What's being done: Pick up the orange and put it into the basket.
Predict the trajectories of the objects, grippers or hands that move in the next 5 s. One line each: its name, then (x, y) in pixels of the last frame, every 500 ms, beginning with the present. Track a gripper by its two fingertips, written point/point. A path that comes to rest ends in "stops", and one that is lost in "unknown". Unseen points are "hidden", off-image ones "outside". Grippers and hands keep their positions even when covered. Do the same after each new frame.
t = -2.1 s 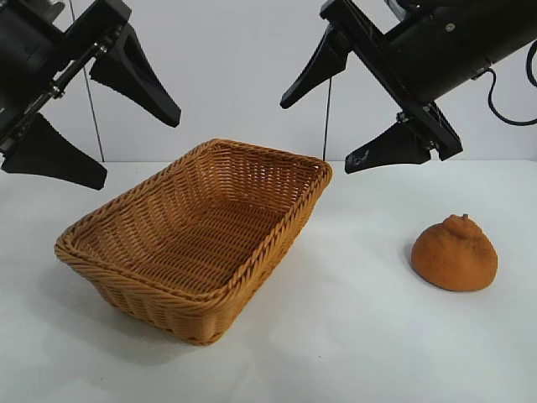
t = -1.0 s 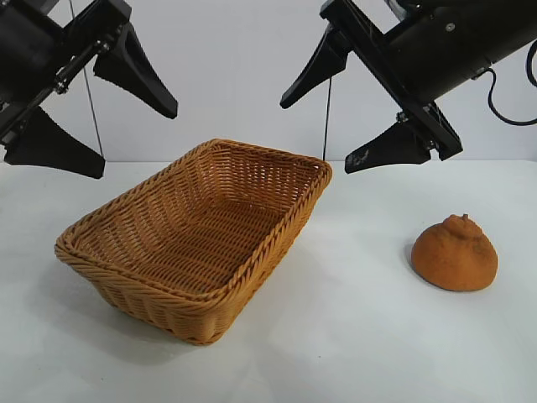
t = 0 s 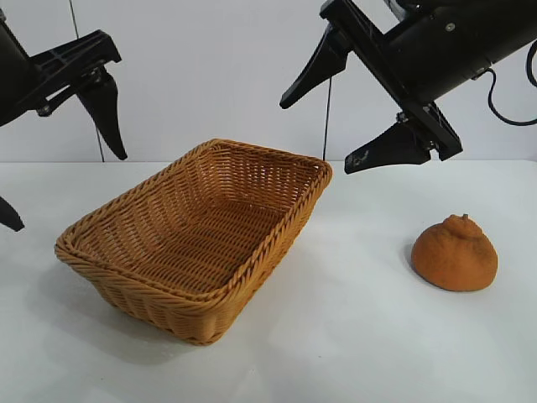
wicker basket: (194, 240) (194, 240) (194, 240) (194, 240) (199, 240) (225, 229) (231, 201) (246, 229) (239, 251) stops
robot's left gripper: (34, 213)/(103, 171) (52, 230)/(117, 181) (85, 313)/(143, 271) (104, 323)/(155, 283) (117, 322)/(139, 305) (122, 281)/(129, 276) (112, 221)/(119, 217) (129, 239)/(136, 237) (129, 252)/(136, 250) (111, 244)/(159, 234) (49, 153)/(100, 149)

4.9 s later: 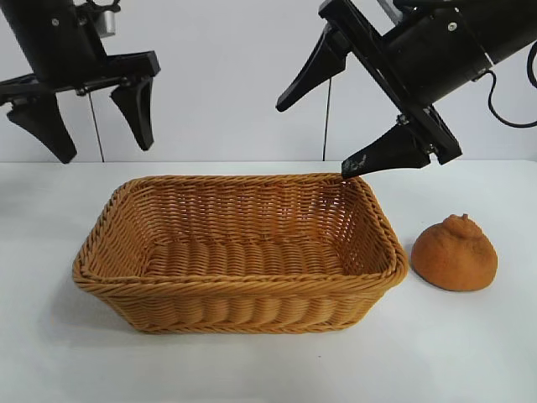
orange: (454, 254) (454, 254) (454, 254) (454, 254) (454, 254) (454, 254) (454, 254) (454, 254) (454, 254) (453, 254) (469, 195)
robot's left gripper: (90, 166)/(139, 160) outside/(36, 149) outside outside stops
robot's right gripper: (292, 132)/(331, 172) (292, 132)/(331, 172) (291, 133)/(331, 174) (290, 135)/(330, 175) (289, 136)/(329, 177) (295, 110)/(338, 148) (411, 126)/(464, 143) (438, 177)/(489, 193) (450, 237)/(501, 247) (448, 275)/(478, 281) (469, 211)/(473, 211)

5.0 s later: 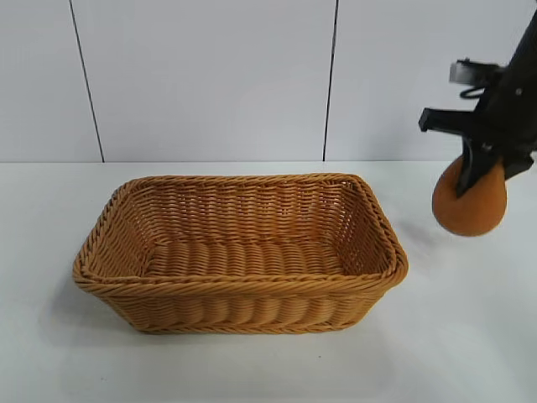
orange: (469, 195) (402, 137) (262, 164) (237, 236) (243, 240) (248, 244) stops
robot's right gripper: (469, 211)/(473, 211) (390, 147)/(394, 148) (251, 176)/(255, 177) (233, 243)/(240, 245) (201, 197)/(254, 207) (316, 129)/(366, 127) (470, 117)/(524, 120) (484, 166)/outside outside outside outside

